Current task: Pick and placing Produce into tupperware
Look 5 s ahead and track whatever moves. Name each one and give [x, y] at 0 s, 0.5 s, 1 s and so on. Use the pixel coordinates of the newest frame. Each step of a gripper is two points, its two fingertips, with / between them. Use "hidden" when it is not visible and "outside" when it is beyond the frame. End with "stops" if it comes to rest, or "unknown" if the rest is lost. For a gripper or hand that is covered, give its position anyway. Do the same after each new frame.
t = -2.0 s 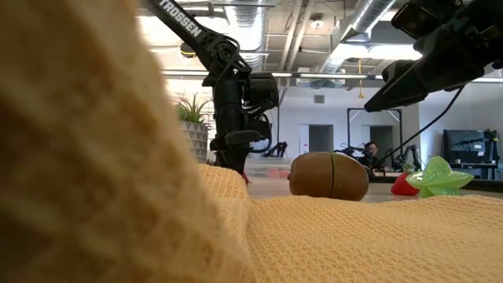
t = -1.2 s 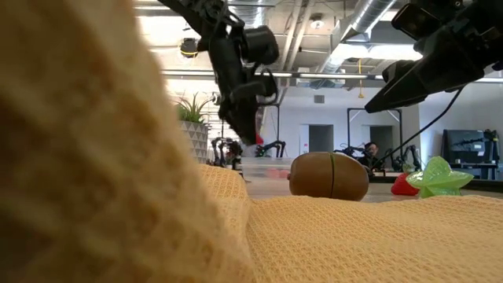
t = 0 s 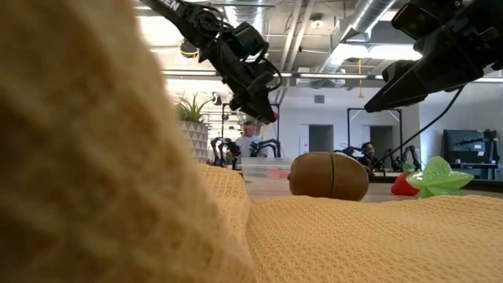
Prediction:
red toy strawberry: [271, 116] [273, 114] [277, 117] [281, 135] [274, 151] [273, 164] [277, 173] stops
robot's left gripper: [269, 121]/[274, 119] [271, 118]/[275, 116] [273, 116]/[278, 114] [281, 135]/[285, 133] [273, 155]/[278, 153] [267, 156]/[274, 155] [269, 148]/[277, 146] [266, 125]/[269, 119] [233, 80]/[233, 72] [175, 38]/[171, 26] [154, 47]/[147, 35]
robot's right gripper: [386, 100]/[367, 110] [378, 102]/[362, 112] [378, 102]/[362, 112] [379, 104]/[363, 114] [382, 109]/[365, 117] [381, 109]/[365, 117] [381, 108]/[365, 117] [390, 135]/[380, 134] [406, 156]/[400, 151] [411, 166]/[411, 163] [414, 184]/[415, 184]

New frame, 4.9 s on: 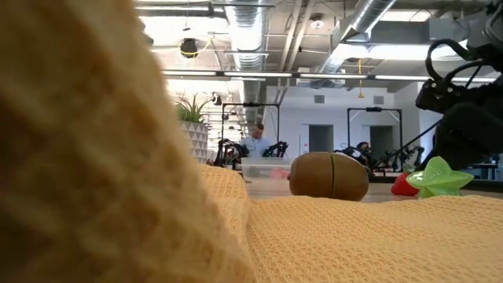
robot's left gripper: [155, 42]/[147, 29] [155, 62]/[149, 50] [152, 78]/[146, 66] [151, 81]/[144, 69] [151, 81]/[144, 69] [151, 81]/[144, 69] [151, 81]/[144, 69] [151, 81]/[144, 69] [151, 81]/[144, 69] stops
robot's right gripper: [413, 181]/[414, 181] [410, 181]/[409, 183] [405, 183]/[404, 183] stops

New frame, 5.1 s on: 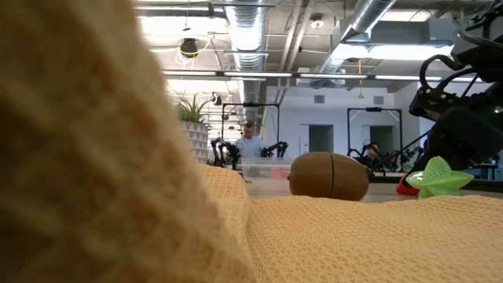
red toy strawberry: [409, 185] [387, 166] [366, 148] [344, 129] [321, 100] [317, 96] [303, 118] [286, 147] [283, 155] [284, 158] [286, 162]
robot's left gripper: [148, 83]/[140, 70] [148, 82]/[140, 69] [148, 81]/[140, 69] [149, 80]/[140, 68] [149, 79]/[141, 67] [152, 73]/[143, 60] [154, 67]/[145, 54] stops
robot's right gripper: [404, 184]/[404, 185] [403, 183]/[403, 185] [388, 169]/[387, 170] [337, 128]/[339, 126] [312, 100]/[317, 98] [309, 94]/[315, 94] [292, 124]/[299, 123] [275, 150]/[282, 149] [276, 151]/[283, 151] [277, 155]/[284, 154] [279, 157]/[284, 158]

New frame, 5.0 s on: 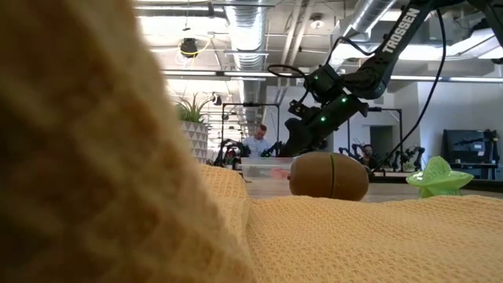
red toy strawberry: [286, 162] [283, 169] stops
robot's left gripper: [154, 68]/[147, 56] [154, 68]/[147, 56] [154, 68]/[147, 56] [154, 69]/[147, 57] [154, 69]/[147, 57] [154, 70]/[147, 58] [154, 69]/[147, 57] [156, 80]/[149, 68] [161, 78]/[155, 66] [162, 74]/[157, 61] [164, 71]/[158, 58]
robot's right gripper: [279, 157]/[285, 158] [279, 158]/[286, 159] [279, 158]/[286, 158] [285, 116]/[290, 118] [327, 109]/[327, 113] [371, 107]/[366, 115] [391, 106]/[379, 117] [400, 116]/[384, 127] [438, 139]/[414, 150] outside/[491, 130] outside

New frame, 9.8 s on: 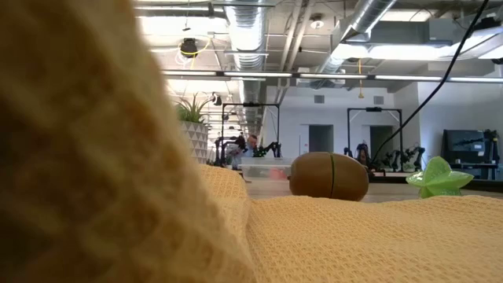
green toy vegetable: hidden hidden hidden hidden [417, 51] [392, 60] [351, 74] [318, 91] [295, 108] [288, 121] [282, 133]
robot's right gripper: outside outside outside outside [446, 72]/[432, 71] [370, 77]/[379, 73] [336, 89]/[354, 85] [303, 99]/[319, 94] [279, 121]/[292, 119] [273, 147]/[286, 145] [270, 141]/[280, 142]

